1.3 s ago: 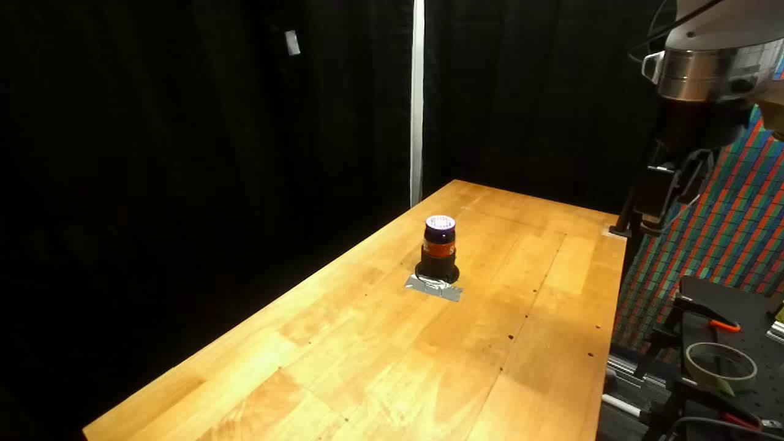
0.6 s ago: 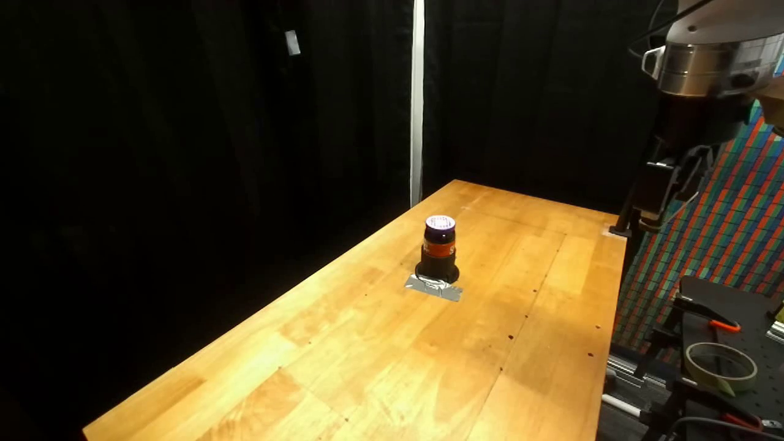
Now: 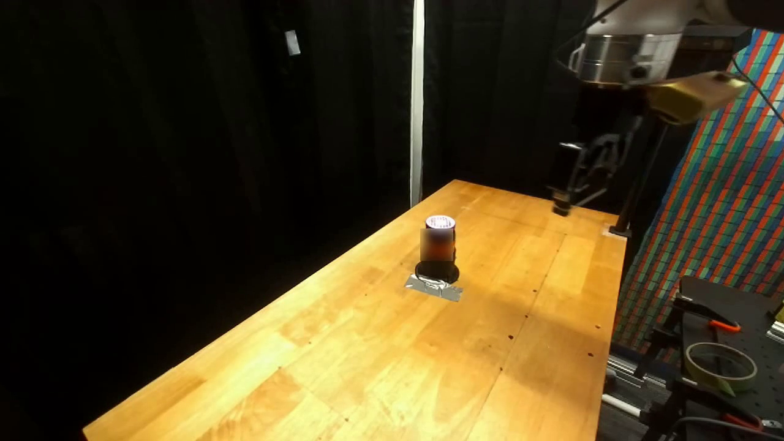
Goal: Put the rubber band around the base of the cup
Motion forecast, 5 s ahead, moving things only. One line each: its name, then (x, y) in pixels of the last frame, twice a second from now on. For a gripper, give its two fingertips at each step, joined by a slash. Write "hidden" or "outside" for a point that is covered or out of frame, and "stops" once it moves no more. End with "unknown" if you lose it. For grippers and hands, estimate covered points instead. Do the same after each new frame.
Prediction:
thin white rubber band: (587, 196) (492, 180) (443, 187) (435, 206) (434, 219) (442, 222) (450, 226) (457, 238) (450, 251) stops
gripper: (591, 194)/(560, 212) (492, 175)/(459, 181) (457, 190)/(426, 195) (449, 211)/(419, 217) (450, 227)/(420, 234) (458, 224)/(426, 230) (472, 230)/(441, 238) (485, 246)/(455, 255) (468, 259)/(438, 265) (480, 269)/(458, 274) (475, 266)/(470, 267)

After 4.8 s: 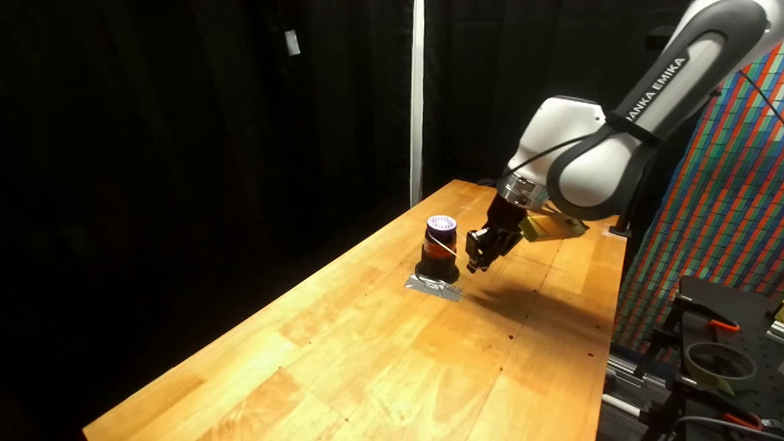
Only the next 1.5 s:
gripper: (482, 269)/(470, 271) (467, 254)/(467, 254) (482, 248)/(480, 248) (461, 225)/(458, 224)

